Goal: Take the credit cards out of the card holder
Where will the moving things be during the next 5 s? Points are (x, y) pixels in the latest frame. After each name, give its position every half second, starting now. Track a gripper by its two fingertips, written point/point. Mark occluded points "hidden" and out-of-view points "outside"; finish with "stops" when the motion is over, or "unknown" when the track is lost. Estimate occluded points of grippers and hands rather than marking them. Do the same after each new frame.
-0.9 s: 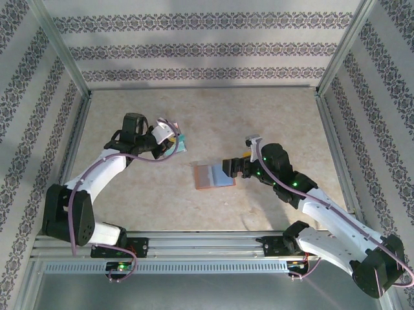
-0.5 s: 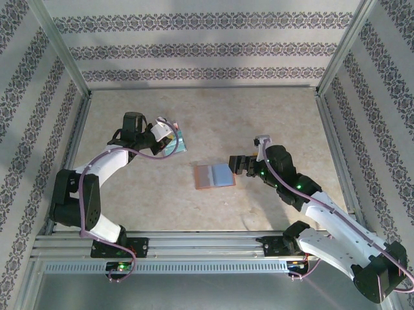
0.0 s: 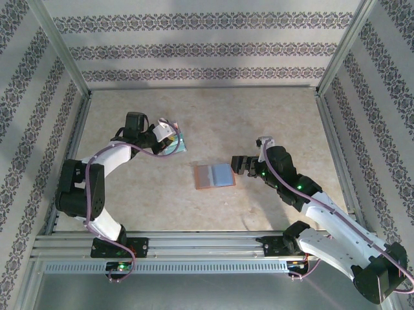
robot's left gripper: (173, 137)/(174, 137) (174, 139)/(174, 139) (173, 138)/(174, 139) (174, 141)/(174, 141) (173, 139)/(175, 143) (170, 128)/(175, 138) (153, 123)/(170, 140) (116, 140)/(141, 142) (111, 153)/(135, 151) (116, 150)/(139, 150) (121, 145)/(144, 145)
robot's right gripper: (235, 156)/(256, 155) (236, 156)/(257, 156) (236, 156)/(258, 155) (236, 156)/(258, 155) (237, 156)/(258, 155) (237, 156)/(258, 156) (238, 155)/(259, 155) (251, 152)/(274, 154) (275, 151)/(299, 158) (289, 147)/(313, 155) (288, 144)/(312, 151)

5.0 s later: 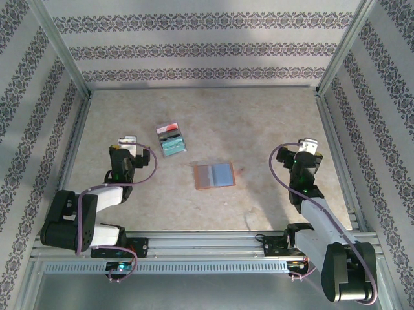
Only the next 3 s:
robot's right gripper: (288, 145)/(312, 151) (284, 143)/(308, 148) (281, 139)/(305, 144) (273, 143)/(295, 146) (268, 138)/(290, 138) stops

